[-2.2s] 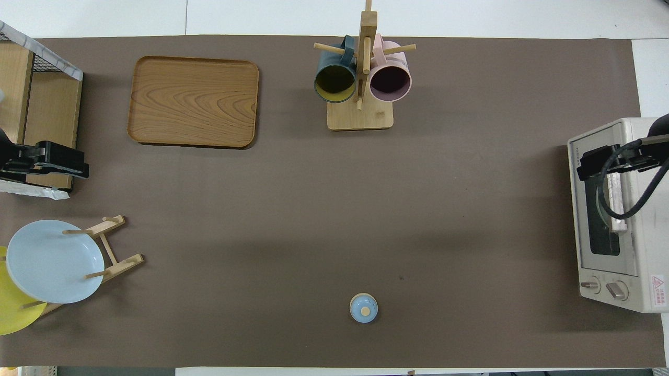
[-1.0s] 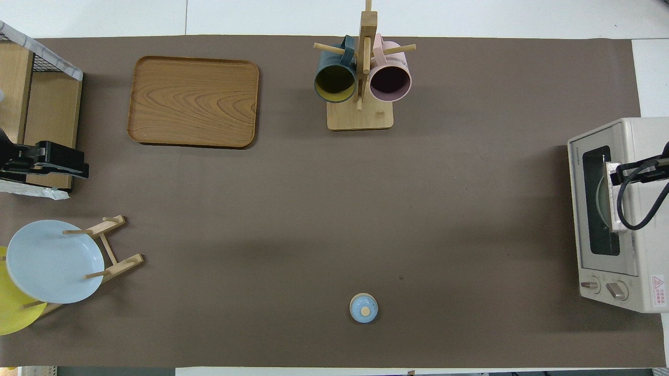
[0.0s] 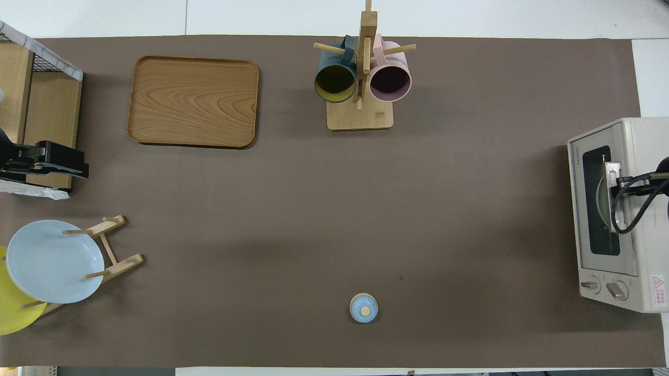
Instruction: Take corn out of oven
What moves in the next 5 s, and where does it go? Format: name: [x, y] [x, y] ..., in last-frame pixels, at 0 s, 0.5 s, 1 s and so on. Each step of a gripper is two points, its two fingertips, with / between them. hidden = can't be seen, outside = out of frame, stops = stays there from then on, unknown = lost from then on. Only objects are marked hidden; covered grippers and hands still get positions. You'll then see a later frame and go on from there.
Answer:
toaster oven door: [603, 198] [601, 199] [583, 201] [561, 203] [547, 204] stops
robot's right gripper: [615, 192]/[615, 192] [613, 192]/[612, 192] [577, 193]/[577, 193] [532, 192]/[531, 192] [505, 193]/[505, 193] [499, 195]/[498, 195] [485, 191]/[485, 191] [541, 190]/[539, 190] [554, 197]/[540, 199] [558, 199]/[546, 201] [556, 202]/[545, 204]

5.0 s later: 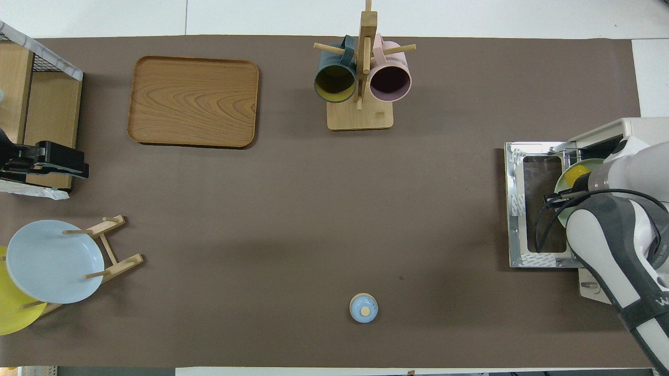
light green plate: [592, 196] [588, 194] [584, 189] [518, 194] [449, 198] [366, 220] [359, 220] stops
yellow corn cob: [590, 193] [587, 192] [584, 187] [525, 191] [464, 195] [379, 218] hidden hidden [356, 218] stops
robot's left gripper: [81, 169]/[21, 174] [81, 169]/[21, 174] [81, 169]/[21, 174] [81, 169]/[21, 174] [81, 169]/[21, 174] [80, 169]/[21, 174] [81, 170]/[21, 175] [81, 170]/[21, 175] [99, 172]/[40, 176] [211, 183]/[159, 190] [310, 190]/[268, 201]
robot's right gripper: [556, 202]/[544, 204] [551, 205]/[545, 206] [550, 204]/[548, 204] [491, 198]/[490, 199] [406, 207]/[405, 207] [329, 217]/[328, 216] [324, 217]/[322, 217] [330, 198]/[306, 191] [420, 164]/[389, 161] [480, 171]/[450, 170] [485, 195]/[464, 194]

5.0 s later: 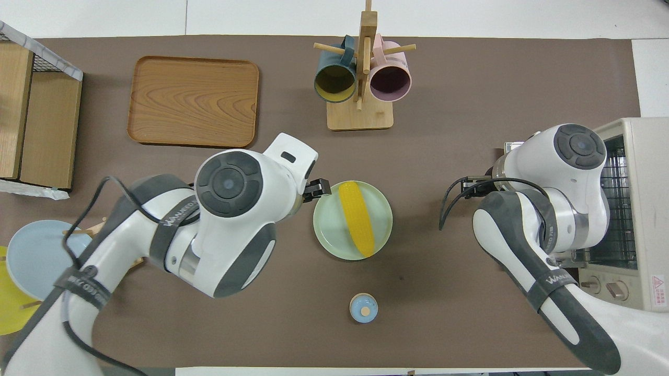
toaster oven door: [541, 205] [541, 205] [541, 205] [544, 204] [549, 203] [564, 202] [583, 200] [594, 199] [603, 198] stops
yellow corn cob: [356, 218] [356, 218] [356, 218] [358, 219] [350, 213] [305, 178] [233, 133] [208, 103] [201, 99] stops
robot's left gripper: [314, 190]/[272, 201] [351, 193]/[313, 202] [365, 201]/[329, 209] [368, 209]/[340, 214] [365, 209]/[343, 213] [315, 163]/[292, 170] [235, 122]/[213, 128] [212, 91]/[191, 97] [210, 92]/[189, 94] [208, 88]/[187, 90] [204, 81]/[168, 85]
robot's right gripper: [485, 195]/[464, 195] [491, 199]/[474, 198] [493, 203]/[476, 203] [498, 208]/[498, 208] [510, 208]/[509, 208] [540, 206]/[540, 206] [581, 204]/[581, 204] [600, 204]/[599, 204] [621, 218]/[621, 218] [641, 207]/[618, 214] [637, 186]/[585, 202]

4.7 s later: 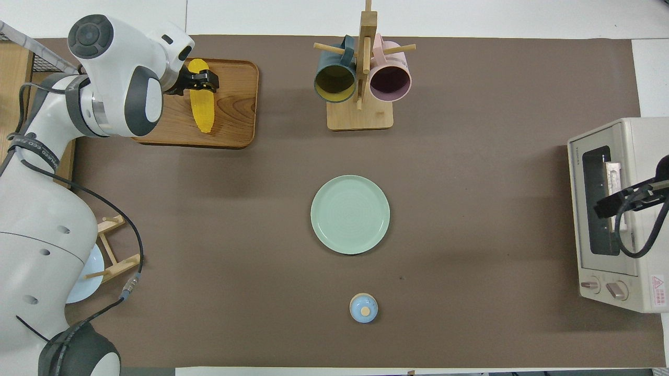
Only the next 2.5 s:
robot's left gripper: [211, 86]/[182, 89] [184, 77]/[145, 82] [111, 92]/[60, 101] [61, 153]/outside [68, 184]/[8, 194] [76, 165]/[18, 174]
robot's right gripper: [638, 200]/[602, 211] [629, 182]/[577, 197] [626, 174]/[574, 188] stops

